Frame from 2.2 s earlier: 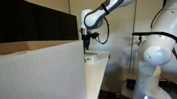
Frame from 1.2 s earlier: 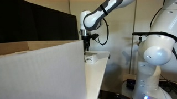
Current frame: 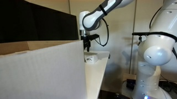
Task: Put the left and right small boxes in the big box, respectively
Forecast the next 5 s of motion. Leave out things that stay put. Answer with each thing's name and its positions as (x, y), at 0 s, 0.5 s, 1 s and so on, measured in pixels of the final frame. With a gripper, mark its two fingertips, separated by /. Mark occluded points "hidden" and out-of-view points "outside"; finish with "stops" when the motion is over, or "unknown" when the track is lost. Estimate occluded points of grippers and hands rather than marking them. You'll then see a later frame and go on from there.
gripper: (88, 52)/(83, 55) (88, 52)/(83, 55) (88, 52)/(83, 55) (87, 50)/(81, 53) (90, 47)/(83, 50) (89, 47)/(83, 51) (89, 47)/(83, 51) (89, 48)/(83, 51) (91, 48)/(85, 51) (94, 49)/(89, 52) (96, 52)/(91, 55)

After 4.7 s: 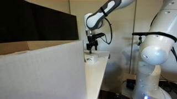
gripper: (96, 50)/(91, 53) (95, 52)/(91, 56) (95, 52)/(90, 56) (90, 53)/(86, 56) (89, 53)/(85, 56) (90, 53)/(85, 56) (90, 53)/(85, 56) (88, 53)/(83, 56) (87, 53)/(82, 56) (89, 53)/(84, 55) (90, 53)/(85, 56)

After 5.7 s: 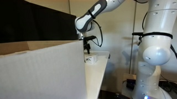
white 3D glasses box: (85, 59) (85, 59) (85, 59) (83, 60) (83, 60) (83, 60) (83, 60) (83, 60) (82, 58) (83, 54) (84, 50)
gripper: (89, 54)/(84, 57) (89, 55)/(84, 58) (89, 56)/(83, 59) (86, 55)/(81, 59) (86, 56)/(81, 59) (87, 57)/(82, 60) (87, 59)/(83, 61) (86, 59)/(84, 61) (86, 57)/(83, 59) (87, 54)/(84, 55) (89, 50)/(86, 52)

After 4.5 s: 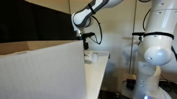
white 3D glasses box: (83, 54) (84, 51) (84, 47) (84, 46) (85, 46) (85, 43) (81, 39) (72, 35) (67, 34) (65, 33) (60, 29)
gripper: (87, 54)/(84, 56) (89, 51)/(86, 52) (88, 46)/(85, 48) (87, 46)/(85, 47) (88, 46)/(85, 47) (89, 43)/(86, 44) (85, 40)/(82, 41) (77, 37)/(73, 37) (73, 35)/(69, 36) (71, 35)/(67, 36) (65, 31)/(61, 31)

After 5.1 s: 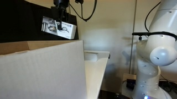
white 3D glasses box: (59, 28) (50, 19) (38, 13) (22, 8) (10, 7) (5, 18) (1, 28) (3, 41) (6, 46) stops
gripper: (65, 30)/(60, 30) (57, 22)/(52, 22) (49, 17)/(43, 16) (36, 11)/(30, 9) (21, 9)/(16, 7) (10, 13)/(9, 12) (2, 28)/(3, 29) (10, 39)/(13, 42) (11, 35)/(15, 39) (19, 21)/(22, 23) (41, 20)/(38, 21)

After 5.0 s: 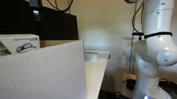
gripper: (41, 20)/(38, 21) (65, 26)/(61, 26) (76, 30)/(72, 31) (83, 34)/(79, 35) (86, 36)/(82, 38) (91, 37)/(87, 39) (97, 41)/(92, 42) (101, 44)/(97, 46) (101, 45)/(97, 47) (98, 46)/(95, 48) (96, 46)/(93, 49)

